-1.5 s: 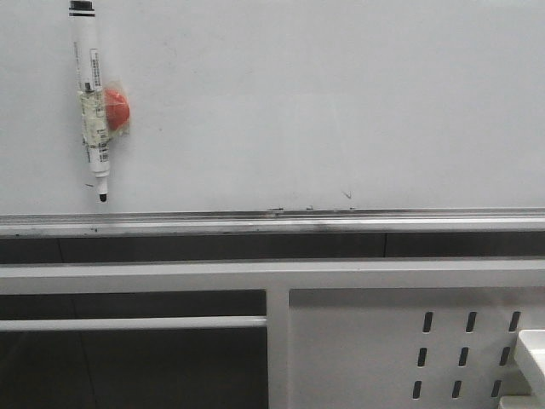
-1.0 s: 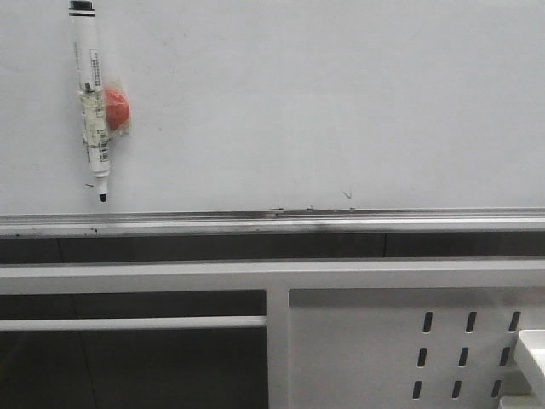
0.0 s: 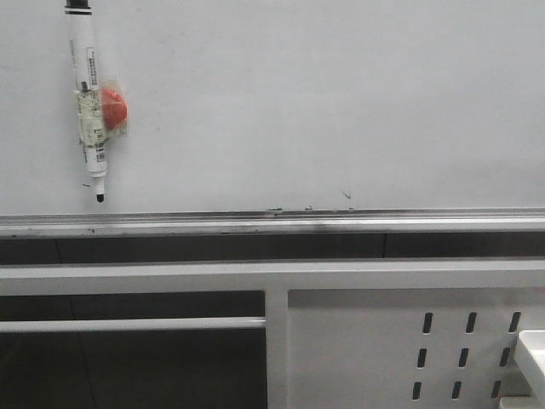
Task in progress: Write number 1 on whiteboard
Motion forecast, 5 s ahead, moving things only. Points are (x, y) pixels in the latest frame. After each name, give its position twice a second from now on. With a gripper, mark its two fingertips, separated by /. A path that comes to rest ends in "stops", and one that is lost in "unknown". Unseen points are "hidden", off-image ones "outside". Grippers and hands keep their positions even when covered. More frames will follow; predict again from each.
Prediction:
white marker with taped red magnet: (92, 102) (94, 102) (95, 102) (97, 102) (97, 102) (96, 102) (106, 105) (189, 192) (232, 205) (261, 165) (270, 151)
left gripper: outside outside outside outside (28, 144)/(13, 170) (112, 158)/(77, 190) (137, 156)/(101, 194) (186, 230)/(196, 262) (204, 223)/(219, 258) (226, 187)/(244, 224) (236, 176)/(255, 213)
right gripper: outside outside outside outside outside outside outside outside (387, 81)/(371, 47) (319, 135)/(314, 101) (301, 129)/(299, 96)

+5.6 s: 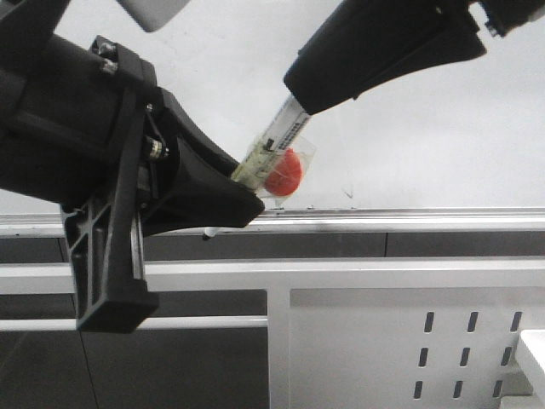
white marker with taped red magnet: (275, 145) (317, 91) (358, 37) (337, 7) (373, 13) (395, 14) (392, 10) (360, 7) (329, 41) (346, 94) (311, 83)
right gripper: (298, 100)/(298, 68) outside outside outside outside outside outside outside outside (376, 28)/(398, 31) (380, 10)/(400, 12)

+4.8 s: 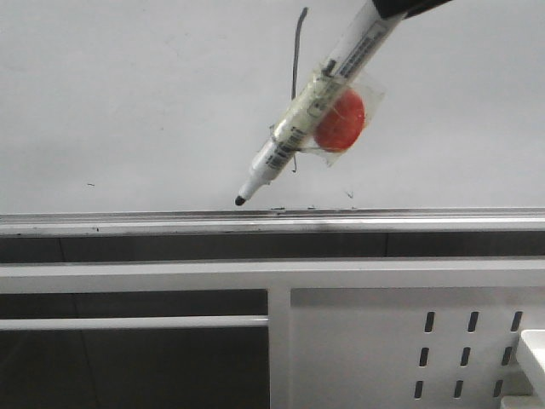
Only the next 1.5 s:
white marker with taped red magnet: (330, 92) (281, 70) (263, 61) (260, 53)
left gripper: outside (190, 116)/(224, 184) (213, 102)/(244, 159) (209, 102)/(240, 141)

